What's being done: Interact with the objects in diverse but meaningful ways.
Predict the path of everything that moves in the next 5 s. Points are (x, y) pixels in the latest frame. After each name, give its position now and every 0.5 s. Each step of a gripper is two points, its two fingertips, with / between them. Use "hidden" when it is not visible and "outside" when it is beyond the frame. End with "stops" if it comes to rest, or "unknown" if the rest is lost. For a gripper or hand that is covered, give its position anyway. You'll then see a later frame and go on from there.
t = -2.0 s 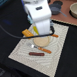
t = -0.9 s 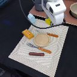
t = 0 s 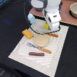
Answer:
gripper: (50, 28)/(48, 24) (51, 28)/(48, 22) (52, 26)/(48, 19) (47, 23)/(43, 16) (42, 20)/(39, 14) (40, 13)/(36, 7) (36, 12)/(32, 7) (34, 14)/(30, 9) (34, 15)/(31, 10) (33, 18)/(30, 12) (33, 18)/(30, 13)

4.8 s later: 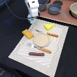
light blue milk carton: (31, 19) (32, 18) (33, 16) (30, 16) (24, 24) (19, 34) (18, 44) (19, 49) (19, 50) stops
gripper: (33, 18)/(30, 12) (32, 17)/(30, 13) (33, 14)/(32, 11) (30, 13)/(29, 10) (24, 21)/(23, 17) (18, 31)/(17, 26) (16, 43)/(16, 37) (16, 50)/(16, 42) (17, 51)/(18, 39) (27, 39)/(26, 29) (36, 30)/(36, 21)

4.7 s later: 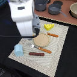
gripper: (30, 36)/(30, 26) (39, 27)/(40, 18) (45, 19)/(47, 11) (49, 13)/(51, 6) (49, 10)/(53, 4) (49, 6)/(55, 1) (49, 7)/(54, 2) (48, 10)/(54, 5) (47, 9)/(55, 6) (46, 10)/(54, 7) (46, 12)/(53, 9)

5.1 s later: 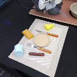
gray long-handled pan: (55, 9) (55, 9) (55, 9) (56, 9) (57, 7) (58, 5) (55, 7) (50, 12) (45, 16) (40, 16) (36, 16)
gripper: (46, 12)/(53, 9) (47, 11)/(53, 9) (49, 10)/(50, 10) (52, 9)/(52, 9) (56, 3)/(57, 3) (52, 2)/(53, 2) (47, 5)/(47, 5) (42, 9)/(42, 9) (37, 14)/(37, 14) (33, 13)/(33, 13) (29, 14)/(29, 14)

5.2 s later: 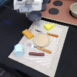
gray long-handled pan: (35, 17) (32, 19) (31, 21) (31, 21) (31, 21) (31, 21) (31, 21) (31, 21) (31, 21) (31, 21) hidden
gripper: (28, 15)/(28, 15) (24, 19)/(25, 19) (25, 20)/(26, 20) (23, 18)/(30, 17) (23, 12)/(32, 10) (29, 14)/(39, 11) (32, 16)/(42, 13) (29, 20)/(40, 17) (25, 27)/(35, 22) (22, 33)/(33, 27) (24, 38)/(35, 31)

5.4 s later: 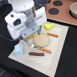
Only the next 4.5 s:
gripper: (27, 39)/(38, 32) (28, 42)/(38, 35) (30, 44)/(37, 35) (30, 47)/(36, 37) (32, 55)/(37, 45) (34, 57)/(38, 47) (35, 58)/(37, 47) (31, 61)/(33, 50) (31, 61)/(33, 50) (33, 56)/(33, 53)

